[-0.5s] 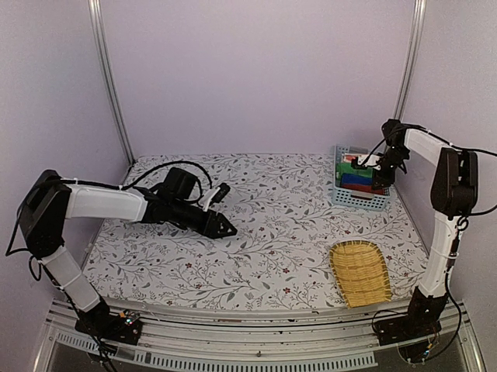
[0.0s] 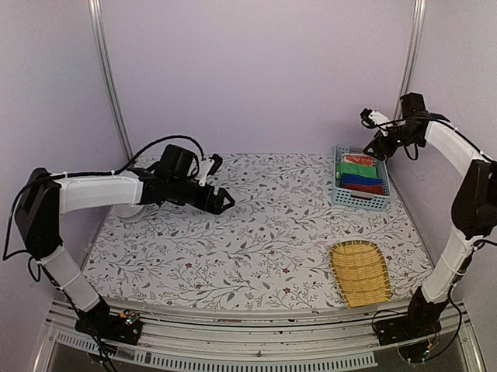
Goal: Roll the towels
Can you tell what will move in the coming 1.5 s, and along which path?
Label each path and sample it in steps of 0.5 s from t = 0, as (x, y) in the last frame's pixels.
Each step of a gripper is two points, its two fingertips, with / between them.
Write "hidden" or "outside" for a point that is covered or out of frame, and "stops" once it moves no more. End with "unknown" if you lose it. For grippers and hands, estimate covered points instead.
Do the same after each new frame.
robot's left gripper: (213, 196)/(233, 203) (180, 155)/(209, 161) (152, 120)/(185, 122) (134, 119)/(168, 119)
robot's right gripper: (364, 152)/(376, 138) (360, 133)/(380, 127) (374, 95)/(398, 94) (376, 100)/(399, 102)

